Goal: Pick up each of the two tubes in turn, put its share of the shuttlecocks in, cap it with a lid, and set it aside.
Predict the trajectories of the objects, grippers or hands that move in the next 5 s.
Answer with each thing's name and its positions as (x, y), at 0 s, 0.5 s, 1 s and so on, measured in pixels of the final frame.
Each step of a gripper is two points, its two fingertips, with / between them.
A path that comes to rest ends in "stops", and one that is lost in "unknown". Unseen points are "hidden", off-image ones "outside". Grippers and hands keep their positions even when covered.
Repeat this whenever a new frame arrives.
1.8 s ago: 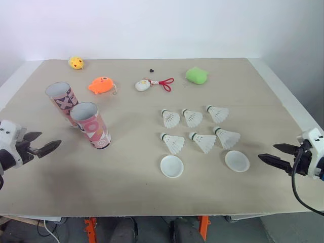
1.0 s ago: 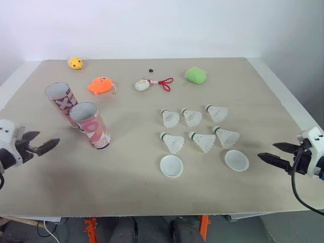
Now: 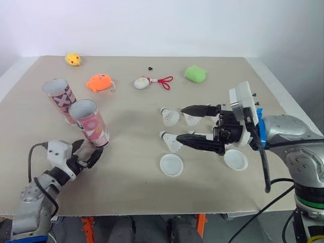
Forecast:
pink tube with circle pattern: (90, 124) (90, 120) (89, 116) (90, 122) (92, 133) (94, 145) (96, 149) (96, 147) stops
white shuttlecock: (172, 141) (172, 141) (172, 141) (172, 141) (172, 141) (172, 141) (168, 137) (141, 134) (118, 136) hidden hidden
white shuttlecock: (170, 116) (170, 116) (170, 116) (170, 116) (170, 116) (170, 116) (170, 116) (170, 116) (170, 116) (165, 114) (158, 111)
left gripper: (85, 140)/(103, 147) (87, 133)/(106, 138) (90, 126)/(110, 128) (90, 129)/(106, 134) (88, 140)/(99, 149) (86, 150)/(92, 164) (86, 154)/(89, 170) (87, 153)/(91, 168) stops
right gripper: (176, 138)/(180, 110) (174, 140)/(179, 114) (173, 142)/(179, 117) (169, 144)/(177, 122) (164, 146)/(176, 129) (159, 148)/(175, 135) (160, 144)/(170, 139) (142, 142)/(146, 139) (122, 143)/(127, 129) (123, 137)/(129, 120) (133, 127)/(137, 117)

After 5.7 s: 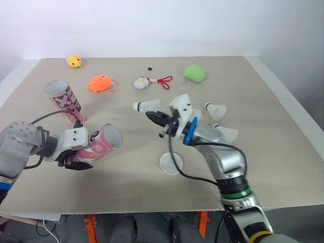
white shuttlecock: (148, 106) (121, 126) hidden hidden hidden hidden hidden hidden hidden hidden hidden
white shuttlecock: hidden (202, 139) hidden (202, 139) (195, 134) (187, 128) (178, 123) (142, 129) (121, 133) (116, 135) hidden
left gripper: (89, 151)/(93, 167) (89, 149)/(94, 165) (92, 147)/(97, 163) (94, 147)/(99, 163) stops
right gripper: (145, 113)/(149, 111) (120, 136)/(126, 128) (130, 150)/(139, 124) (185, 148)/(207, 137) (188, 142)/(207, 135) (178, 134)/(189, 130) (168, 126)/(172, 124) (134, 136)/(139, 133) (120, 146)/(122, 127) (121, 136)/(122, 117) (112, 140)/(111, 134)

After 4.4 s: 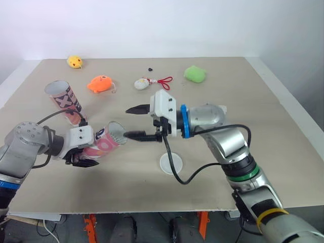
pink tube with circle pattern: (102, 142) (102, 143) (101, 144) (116, 135) (131, 127) (134, 127) stops
white shuttlecock: (116, 135) hidden hidden hidden (133, 113) (133, 115) (133, 115) (134, 115) hidden hidden hidden
round white lid: (171, 163) (171, 163) (171, 163) (169, 163) (167, 163) (167, 162) (163, 148) (139, 95) (135, 107) (135, 111) (133, 111)
left gripper: (94, 148)/(100, 164) (95, 147)/(101, 163) (94, 148)/(99, 164) (110, 141)/(122, 153) (126, 135)/(145, 142) (129, 133)/(150, 139) stops
right gripper: (123, 135)/(125, 112) (112, 140)/(112, 135) (110, 137)/(109, 131) (136, 148)/(136, 134) (162, 159)/(162, 138) (165, 163)/(164, 149) (158, 140)/(159, 136) (132, 83)/(132, 78) (127, 97)/(127, 93) (129, 105)/(129, 101) (126, 106)/(126, 102)

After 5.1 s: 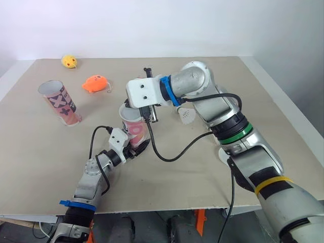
right gripper: (125, 106)/(125, 102) (123, 109)/(123, 105) (121, 109)/(121, 106) (120, 112)/(120, 108) (120, 113)/(119, 109) (120, 114)/(117, 104) (120, 117)/(113, 91) (122, 90)/(120, 82) (126, 99)/(125, 94) (129, 105)/(124, 83) (131, 105)/(128, 84)

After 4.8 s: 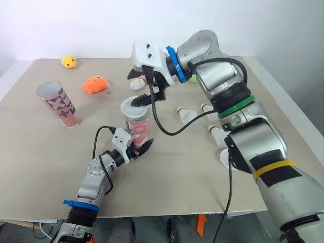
right gripper: (131, 105)/(127, 78) (132, 106)/(131, 93) (130, 98)/(129, 92) (129, 98)/(129, 94) (129, 102)/(129, 97) (130, 106)/(129, 101) (130, 106)/(129, 102) (131, 116)/(122, 89) (127, 107)/(118, 79) (130, 109)/(125, 94) (132, 111)/(131, 107)

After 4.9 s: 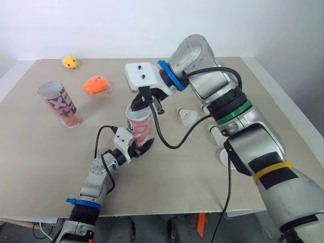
pink tube with circle pattern: (139, 126) (139, 126) (138, 126) (137, 127) (135, 129) (135, 131) (137, 130) (139, 129) (140, 129) (140, 130) (141, 133)
round white lid: (139, 111) (138, 111) (137, 111) (136, 112) (134, 115) (133, 117) (135, 116) (139, 115) (140, 116) (139, 117) (140, 120)
left gripper: (134, 132)/(154, 138) (134, 132)/(154, 138) (133, 132)/(153, 138) (132, 133)/(152, 139) (130, 135)/(151, 141) (130, 137)/(150, 143) (132, 136)/(152, 142) (135, 135)/(155, 141) (135, 135)/(155, 141) (134, 137)/(155, 144) (132, 141)/(155, 151)
right gripper: (132, 110)/(131, 106) (129, 114)/(128, 109) (127, 116)/(126, 112) (126, 118)/(125, 114) (124, 121)/(122, 118) (123, 123)/(122, 120) (128, 119)/(127, 116) (135, 116)/(133, 112) (138, 117)/(136, 113) (141, 113)/(141, 102) (150, 103)/(153, 72)

